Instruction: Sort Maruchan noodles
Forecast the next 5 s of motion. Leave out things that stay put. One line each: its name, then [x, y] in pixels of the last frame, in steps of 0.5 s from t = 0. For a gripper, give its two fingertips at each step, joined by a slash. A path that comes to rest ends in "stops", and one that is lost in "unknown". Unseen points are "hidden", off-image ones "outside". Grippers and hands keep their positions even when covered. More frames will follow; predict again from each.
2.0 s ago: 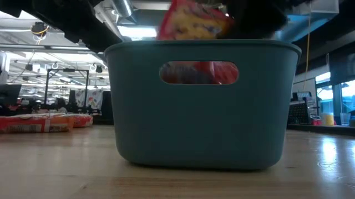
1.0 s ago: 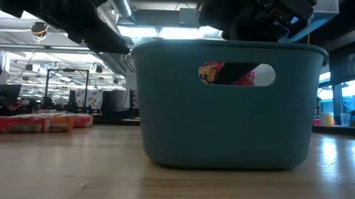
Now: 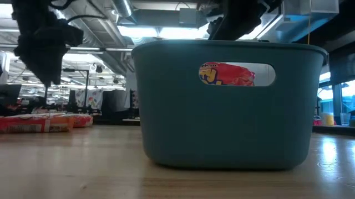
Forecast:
red Maruchan noodle packet: [33, 123] [33, 123] [32, 123] [32, 123] [33, 124] [40, 125] [44, 125] stops
left gripper: [48, 87]/[58, 85] [33, 109]/[49, 109] [44, 102]/[53, 102] [46, 103]/[55, 103] [39, 112]/[53, 113] [40, 103]/[57, 110] [34, 87]/[51, 97] [16, 108]/[27, 109] [10, 117]/[21, 115] stops
right gripper: [210, 46]/[207, 39] [214, 48]/[205, 33] [211, 46]/[204, 33] [209, 45]/[204, 33] [207, 44]/[204, 34] [202, 42]/[204, 36] [180, 36]/[187, 33] [115, 30]/[123, 42] [48, 74]/[67, 82] [41, 101]/[58, 103] [49, 121]/[60, 117]

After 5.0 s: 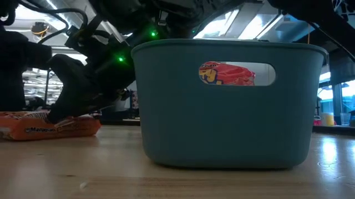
red Maruchan noodle packet: [45, 125] [46, 125] [45, 125] [39, 125] [40, 124] [53, 95] [79, 66] [111, 48] [143, 30] [151, 36] [153, 38]
left gripper: [10, 118]/[21, 115] [12, 118]/[28, 115] [13, 118]/[32, 114] [13, 116]/[30, 112] [14, 114]/[30, 111] [36, 84]/[48, 77] [69, 52]/[78, 44] [100, 34]/[107, 25] [131, 15]/[136, 7] [139, 20]/[144, 10] [140, 18]/[146, 8]
right gripper: [49, 121]/[60, 117] [48, 121]/[59, 117] [46, 120]/[57, 117] [37, 119]/[48, 116] [37, 96]/[47, 94] [81, 57]/[89, 62] [121, 34]/[131, 43] [142, 23]/[158, 31] [164, 11]/[186, 19] [146, 7]/[166, 15] [148, 18]/[154, 15]

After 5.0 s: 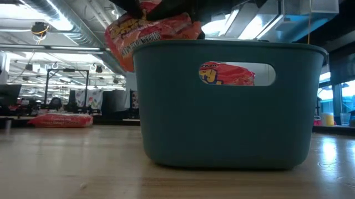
red Maruchan noodle packet: [153, 38] [179, 8] [229, 6] [224, 33] [219, 61] [214, 88] stops
red Maruchan noodle packet: [61, 121] [61, 121] [61, 121] [61, 121] [61, 121] [61, 121] [61, 121] [61, 121] [61, 121] [61, 121] [51, 122]
left gripper: [140, 18]/[146, 8] outside [75, 7]/[78, 4] [79, 11]/[83, 8] [82, 15]/[89, 11] [86, 19]/[94, 15] [78, 66]/[85, 64] [69, 112]/[76, 112] [69, 118]/[74, 113] [74, 108]/[77, 104] [54, 112]/[59, 109]
right gripper: [148, 18]/[154, 15] outside outside outside outside [217, 24]/[256, 40] [232, 38]/[258, 48] [247, 53]/[261, 55] [245, 52]/[258, 55] [240, 47]/[252, 51] [237, 44]/[248, 47]

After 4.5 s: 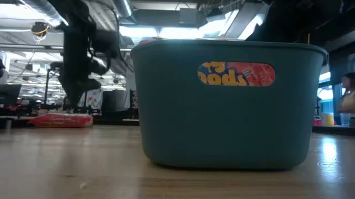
teal plastic basket: [227, 103] [227, 103] [227, 103] [227, 103] [227, 103] [227, 103] [227, 103] [227, 103] [227, 103] [227, 103] [237, 103]
red Maruchan noodle packet: [214, 88] [214, 88] [214, 88] [214, 88] [214, 88] [214, 88] [214, 88] [214, 88] [214, 88] [214, 88] [222, 88]
red Maruchan noodle packet: [61, 121] [51, 122] [33, 123] [30, 124] [51, 126] [53, 127] [53, 127] [53, 127] [52, 126] [52, 126] [70, 123]
left gripper: [74, 108]/[77, 104] [54, 112]/[59, 109] [33, 109]/[42, 109] [6, 111]/[13, 105] [48, 111]/[37, 109] [61, 91]/[58, 88] [40, 93]/[47, 87] [19, 115]/[32, 107] [14, 119]/[42, 109] [8, 123]/[52, 111] [34, 121]/[75, 109]
right gripper: [240, 47]/[252, 51] [237, 44]/[248, 47] [220, 38]/[227, 36] [156, 25]/[163, 29] [110, 60]/[119, 67] [93, 68]/[103, 76] [89, 85]/[105, 90] [90, 85]/[104, 90] [86, 91]/[103, 96] [82, 97]/[101, 102] [81, 111]/[92, 112]

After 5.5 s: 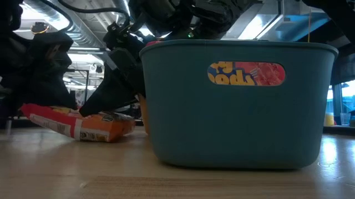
teal plastic basket: [237, 103] [240, 103] [245, 104] stops
red Maruchan noodle packet: [78, 123] [78, 121] [67, 99] [83, 78] [96, 62] [125, 29] hidden [269, 0] [251, 12] [230, 35] [225, 53]
yellow plastic basket: [176, 114] [181, 114] [185, 114] stops
left gripper: [47, 123]/[76, 111] [64, 113]/[74, 105] [73, 70]/[71, 64] [84, 46]/[85, 41] [91, 29]/[94, 24] [92, 24]/[94, 19] [58, 9]/[61, 7] [58, 12]/[61, 10] [59, 14]/[62, 11] [61, 13]/[64, 11] [63, 14]/[66, 12]
right gripper: [80, 113]/[90, 112] [87, 108]/[95, 108] [107, 43]/[118, 61] [98, 47]/[110, 54] [97, 47]/[107, 47] [103, 44]/[109, 42] outside outside outside [229, 19]/[237, 20] [230, 37]/[239, 34]

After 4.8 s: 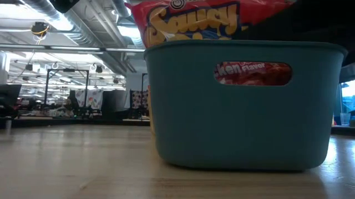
red Maruchan noodle packet: [225, 53] [225, 54] [224, 56] [230, 60] [242, 72] stops
left gripper: [62, 13]/[65, 11] [64, 14]/[67, 12] [65, 14]/[69, 11] [66, 13]/[70, 11] [68, 13]/[71, 11] [98, 11]/[101, 9] [113, 22]/[115, 19] [118, 40]/[118, 37] [117, 51]/[116, 48] [108, 52]/[107, 49] [99, 52]/[98, 50]
right gripper: [231, 37]/[239, 34] [240, 25]/[252, 31] [256, 6]/[272, 25] outside [244, 12]/[256, 14] [261, 12]/[272, 15] [273, 19]/[283, 22] [283, 29]/[290, 32] [290, 38]/[295, 40] [293, 42]/[298, 44] [296, 46]/[302, 48]

